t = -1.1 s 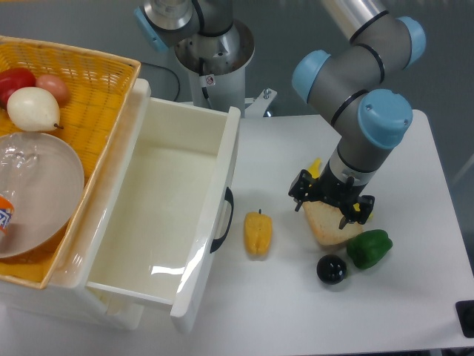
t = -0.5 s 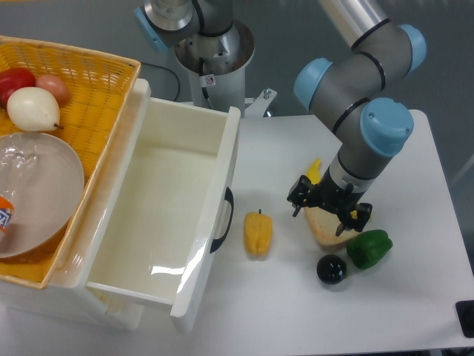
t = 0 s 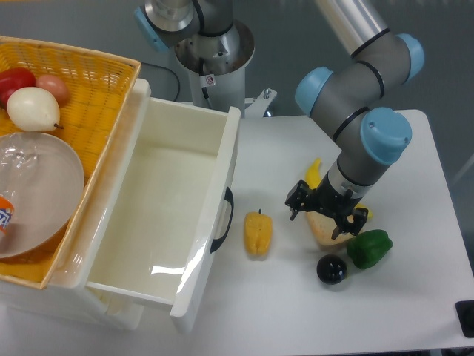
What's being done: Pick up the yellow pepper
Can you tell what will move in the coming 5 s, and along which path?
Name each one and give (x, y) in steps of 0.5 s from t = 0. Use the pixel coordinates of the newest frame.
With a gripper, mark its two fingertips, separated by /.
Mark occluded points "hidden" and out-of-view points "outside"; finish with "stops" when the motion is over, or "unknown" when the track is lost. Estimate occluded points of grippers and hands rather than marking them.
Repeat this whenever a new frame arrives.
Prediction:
gripper: (333, 235)/(295, 217) (327, 236)/(291, 219) (300, 240)/(265, 221) (292, 241)/(258, 221) (283, 241)/(251, 221) (282, 240)/(249, 221) (279, 242)/(246, 223) (278, 242)/(245, 223) (282, 245)/(249, 226) (278, 242)/(245, 224) (275, 243)/(242, 226)

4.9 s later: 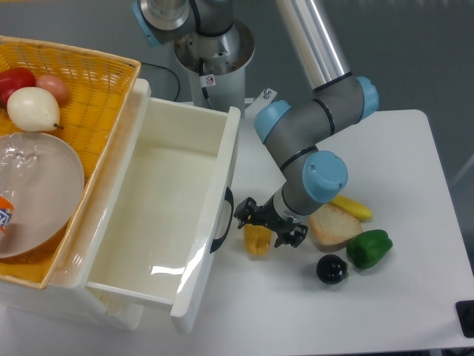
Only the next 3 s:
yellow bell pepper: (258, 234) (258, 234) (258, 234) (263, 236) (268, 237) (276, 240) (291, 240)
gripper: (275, 243)/(241, 226) (279, 242)/(246, 225) (278, 242)/(245, 225) (278, 244)/(246, 227) (266, 240)/(261, 238) (272, 243)/(269, 241) (289, 244)/(286, 243)

